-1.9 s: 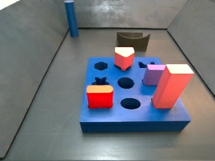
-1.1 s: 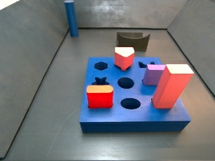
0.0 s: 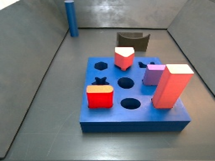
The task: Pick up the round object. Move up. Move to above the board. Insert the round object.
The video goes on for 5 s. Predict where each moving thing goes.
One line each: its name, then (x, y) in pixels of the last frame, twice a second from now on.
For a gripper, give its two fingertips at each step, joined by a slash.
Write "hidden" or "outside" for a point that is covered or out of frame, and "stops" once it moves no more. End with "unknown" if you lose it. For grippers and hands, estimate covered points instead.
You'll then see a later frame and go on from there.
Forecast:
blue cylinder peg: (72, 18) (72, 18) (72, 18) (71, 18) (71, 17) (71, 16) (71, 15) (71, 14) (71, 13) (71, 12) (71, 11)
gripper: outside (76, 2)/(57, 1) (80, 7)/(61, 6) (80, 11)/(61, 11) (76, 13)/(65, 13) (74, 13)/(65, 13) (73, 13)/(64, 13) (75, 5)/(67, 5) (75, 1)/(66, 1) stops

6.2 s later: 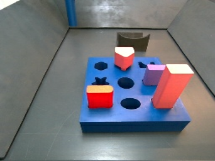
blue cylinder peg: (71, 9) (69, 3) (68, 1) hidden hidden hidden hidden hidden hidden hidden hidden

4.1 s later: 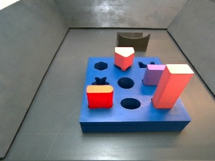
blue cylinder peg: hidden hidden hidden hidden (82, 2) (95, 5) (104, 9) (114, 16) (124, 27) (130, 37) (131, 51)
gripper: outside outside outside outside outside outside outside outside (137, 7)/(116, 6) (144, 29)/(125, 28) (140, 44)/(123, 43)

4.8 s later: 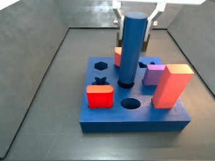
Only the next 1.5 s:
blue cylinder peg: (132, 47) (130, 55) (129, 62) (127, 68)
gripper: (142, 40)/(125, 39) (140, 47)/(124, 46) (139, 54)/(123, 52) (136, 68)/(120, 67)

